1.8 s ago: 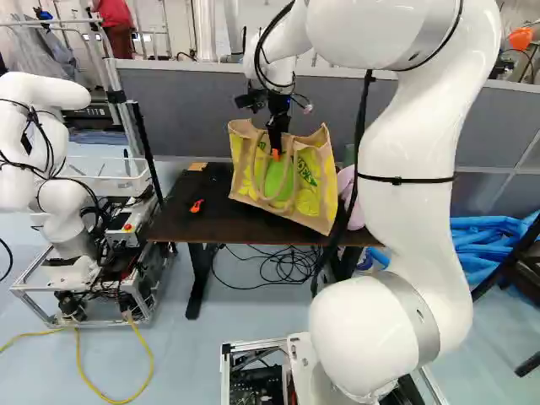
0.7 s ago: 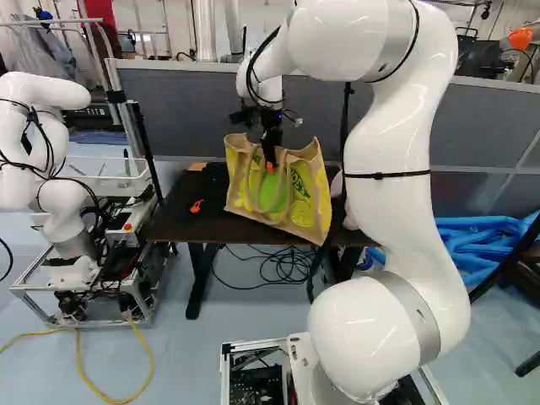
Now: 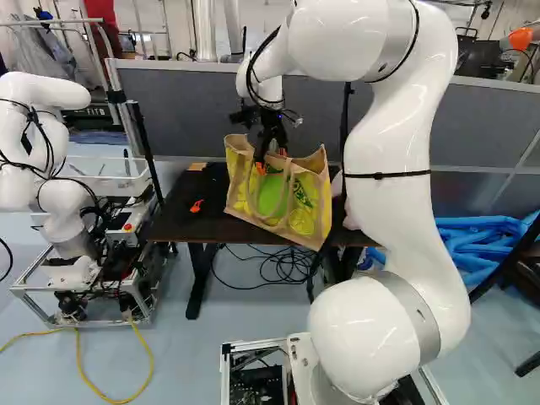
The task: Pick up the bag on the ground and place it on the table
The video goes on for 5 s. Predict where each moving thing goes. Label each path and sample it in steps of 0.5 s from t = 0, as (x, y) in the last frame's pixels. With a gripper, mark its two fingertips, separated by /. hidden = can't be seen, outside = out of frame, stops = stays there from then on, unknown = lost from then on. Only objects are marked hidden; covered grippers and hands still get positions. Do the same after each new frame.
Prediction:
yellow and green tote bag: (278, 192) (278, 192) (278, 192) (278, 192) (278, 192) (277, 188) (276, 184) (273, 175) (271, 166) (270, 163) (270, 160)
black gripper with orange fingertips: (262, 175)/(284, 161) (262, 170)/(283, 157) (262, 161)/(285, 149) (266, 154)/(289, 141) (269, 146)/(294, 135) stops

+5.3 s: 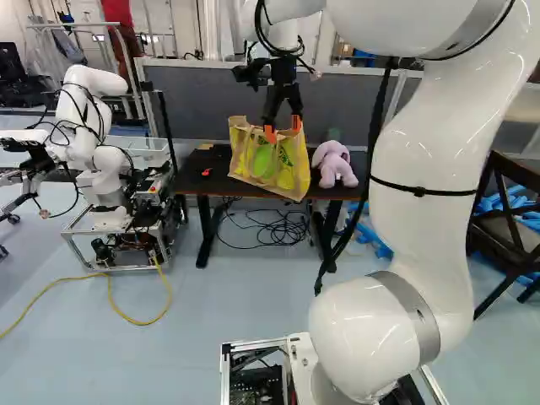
black gripper with orange fingertips: (271, 143)/(296, 132) (271, 146)/(296, 134) (269, 150)/(295, 138) (267, 157)/(295, 143) (266, 163)/(295, 149) (265, 169)/(296, 157) (265, 174)/(298, 163) (266, 178)/(301, 168) (269, 181)/(305, 171) (272, 183)/(309, 174) (274, 184)/(312, 176)

